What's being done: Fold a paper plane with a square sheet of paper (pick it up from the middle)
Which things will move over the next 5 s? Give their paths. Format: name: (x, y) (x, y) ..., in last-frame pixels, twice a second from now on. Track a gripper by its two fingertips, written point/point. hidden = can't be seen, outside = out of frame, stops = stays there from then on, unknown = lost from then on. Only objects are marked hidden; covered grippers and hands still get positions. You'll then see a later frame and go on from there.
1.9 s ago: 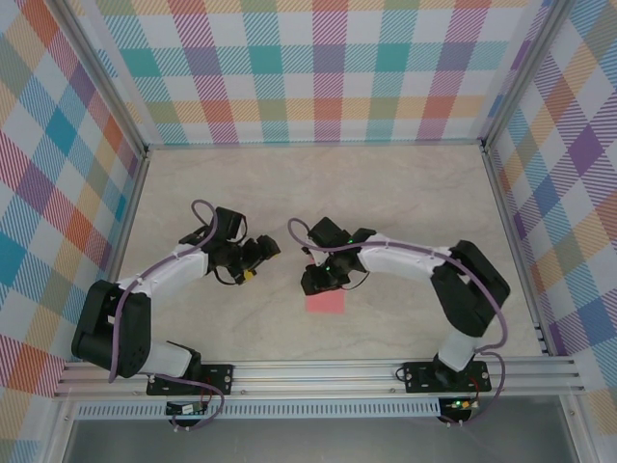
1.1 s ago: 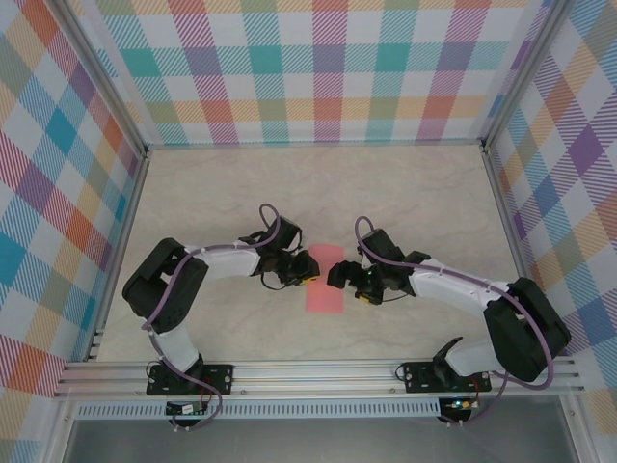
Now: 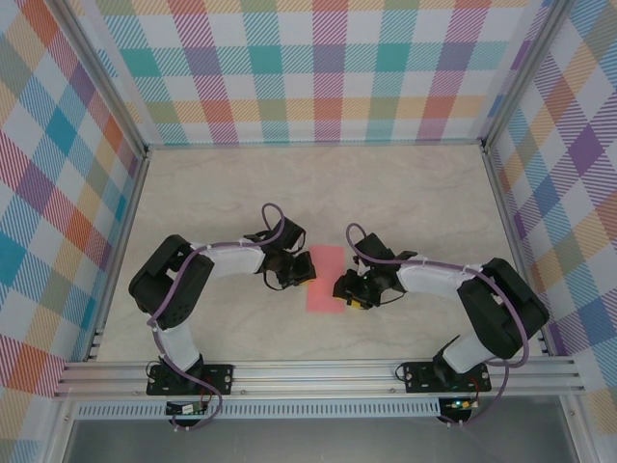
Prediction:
robot's left gripper: (312, 280)/(313, 279) (312, 280)/(313, 279) (312, 280)/(313, 279) (312, 280)/(313, 279) (312, 280)/(313, 279) (312, 280)/(313, 279) (312, 280)/(313, 279) (315, 271)/(316, 270) (320, 264)/(320, 264) (317, 270)/(317, 270) (318, 262)/(318, 262)
robot's right gripper: (335, 297)/(347, 302) (334, 296)/(344, 300) (327, 301)/(336, 306) (324, 295)/(335, 302) (326, 286)/(335, 292) (335, 295)/(340, 299) (336, 301)/(339, 304) (337, 299)/(337, 300) (337, 300)/(337, 300) (332, 294)/(332, 294) (321, 285)/(321, 285)

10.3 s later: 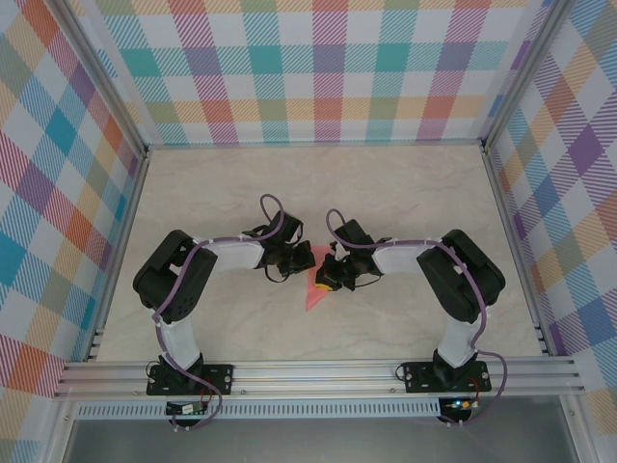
robot's left gripper: (313, 265)/(313, 265) (313, 265)/(313, 265) (289, 261)/(293, 259) (295, 277)/(296, 277) (314, 298)/(314, 298) (314, 302)/(314, 302) (314, 302)/(314, 302) (314, 302)/(314, 302) stops

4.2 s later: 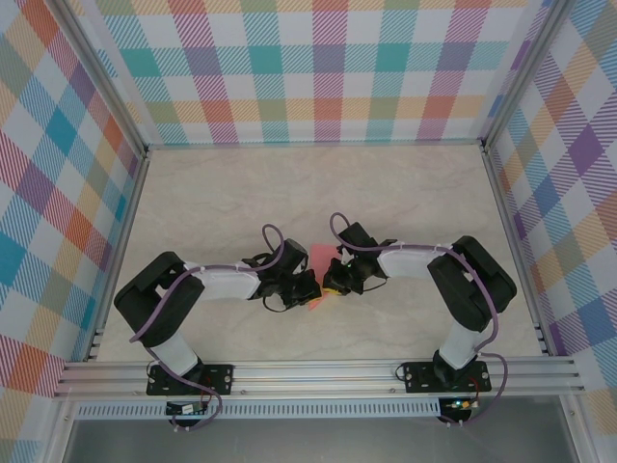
robot's right gripper: (324, 289)/(326, 290) (323, 286)/(324, 287) (325, 285)/(326, 285) (339, 270)/(340, 271) (327, 286)/(328, 286) (329, 286)/(329, 286) (347, 267)/(347, 267) (328, 281)/(328, 281) stops

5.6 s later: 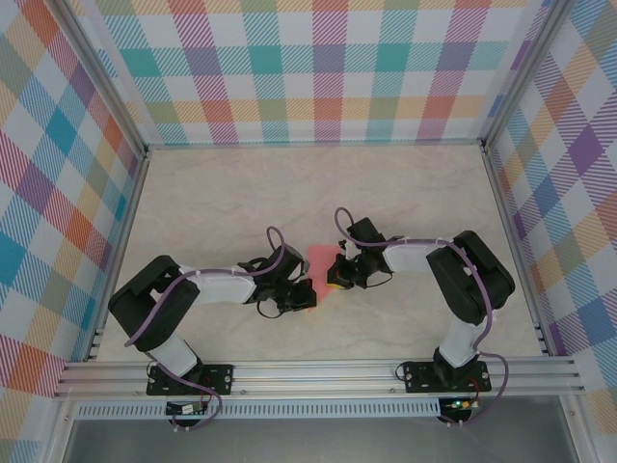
robot's left gripper: (315, 305)/(315, 305) (306, 313)/(306, 313) (316, 301)/(316, 301) (314, 304)/(314, 304) (314, 304)/(314, 304) (314, 305)/(314, 305) (313, 306)/(313, 306) (304, 284)/(320, 283) (314, 278)/(320, 276) (313, 282)/(315, 282) (310, 284)/(311, 284)
robot's right gripper: (327, 284)/(328, 284) (328, 284)/(328, 284) (328, 284)/(328, 284) (327, 279)/(327, 279) (319, 292)/(319, 292) (325, 288)/(325, 288) (350, 268)/(350, 268) (347, 259)/(365, 270) (343, 266)/(363, 280) (332, 276)/(350, 289) (329, 277)/(343, 286)

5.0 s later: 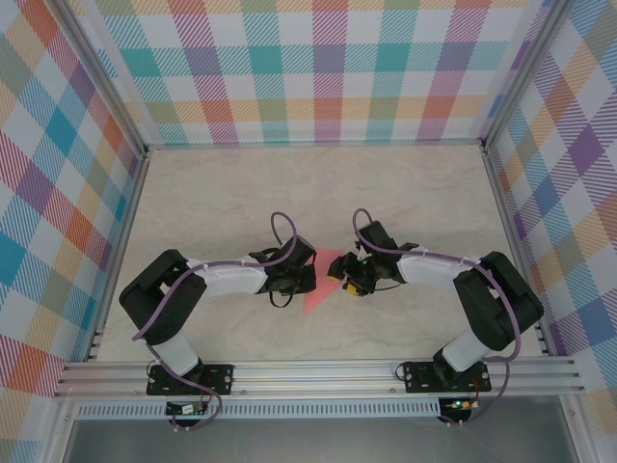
robot's left gripper: (310, 284)/(311, 284) (310, 283)/(311, 283) (310, 283)/(311, 283) (305, 283)/(309, 282) (282, 262)/(300, 259) (275, 266)/(300, 266) (289, 275)/(310, 285) (287, 272)/(309, 283) (281, 258)/(305, 268) (291, 271)/(311, 281) (300, 276)/(316, 288)
robot's right gripper: (329, 277)/(343, 287) (329, 278)/(341, 286) (328, 275)/(335, 280) (323, 278)/(327, 281) (322, 280)/(322, 281) (323, 268)/(323, 268) (326, 277)/(327, 278) (327, 266)/(328, 267) (325, 227)/(326, 228) (321, 263)/(323, 264) (322, 269)/(324, 271)

